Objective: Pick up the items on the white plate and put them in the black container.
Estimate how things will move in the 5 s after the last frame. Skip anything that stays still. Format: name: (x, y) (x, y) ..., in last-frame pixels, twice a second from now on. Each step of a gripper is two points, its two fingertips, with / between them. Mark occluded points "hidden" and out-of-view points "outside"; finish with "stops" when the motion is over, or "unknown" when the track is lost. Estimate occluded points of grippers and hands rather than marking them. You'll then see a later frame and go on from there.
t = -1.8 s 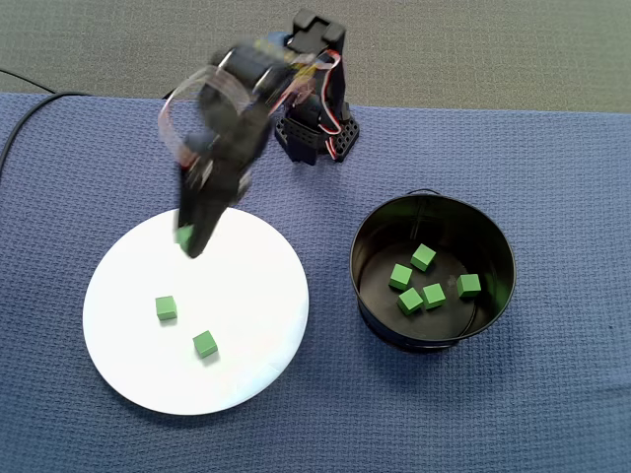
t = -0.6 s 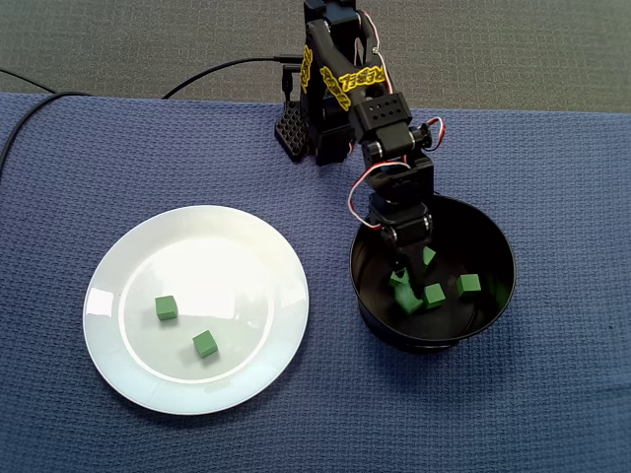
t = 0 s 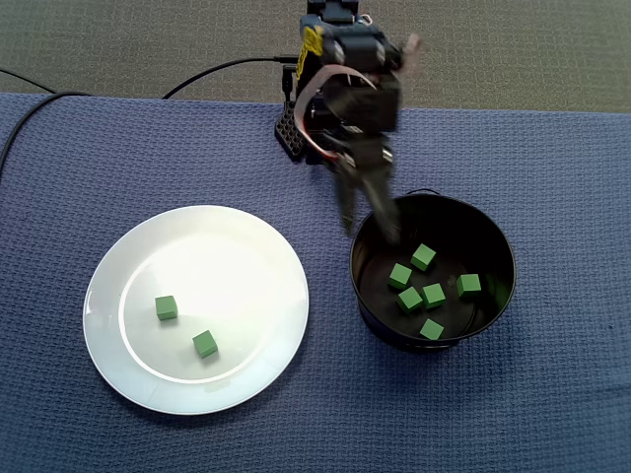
green cube: (166, 307) (166, 307) (166, 307) (166, 307) (166, 307) (166, 303) (197, 259) (254, 211) (333, 240) (411, 270) (427, 277)
gripper: (351, 234)/(372, 266) (206, 240)/(185, 301) (163, 266)/(141, 323) (160, 274)/(147, 320) (169, 284)/(163, 314) (170, 287)/(167, 302) (148, 281)/(147, 284) (299, 196)/(303, 196) (400, 265)/(403, 264) (401, 274)/(430, 272) (332, 255)/(359, 278)

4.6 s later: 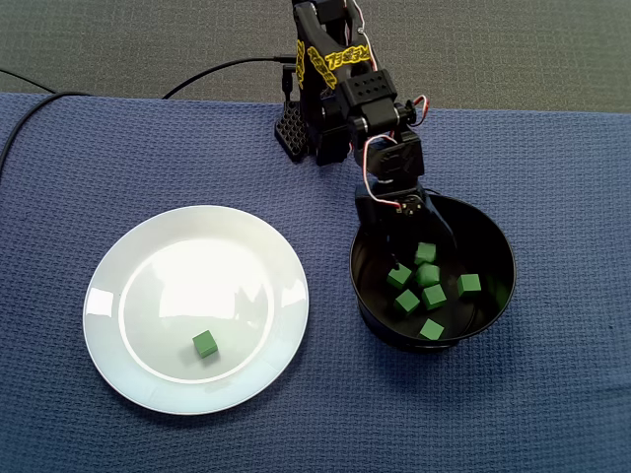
green cube: (205, 344) (205, 344) (205, 344) (205, 344) (205, 344) (205, 344) (196, 332) (175, 304) (294, 234) (406, 226) (421, 250)
gripper: (397, 272)/(437, 271) (306, 253)/(324, 281) (220, 293)/(227, 329) (204, 309)/(214, 343) (194, 321)/(206, 355) (194, 326)/(205, 356) (191, 328)/(195, 338) (174, 325)/(175, 328) (260, 235)/(262, 236) (411, 243)/(415, 243) (407, 255)/(420, 258)

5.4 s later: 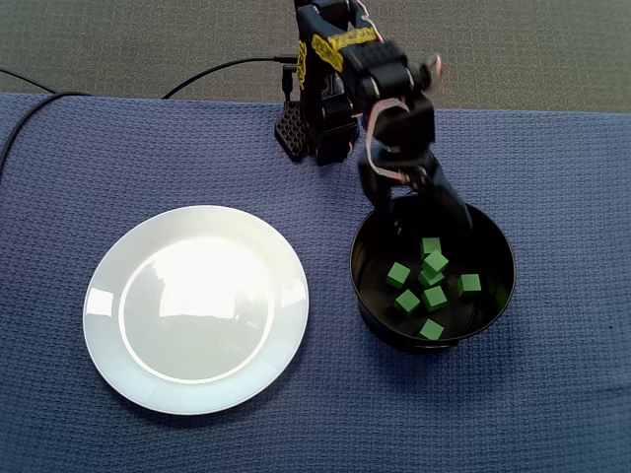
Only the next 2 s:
gripper: (398, 240)/(446, 245) (282, 241)/(316, 246) (294, 264)/(318, 268) (313, 229)/(336, 231) (315, 210)/(335, 211)

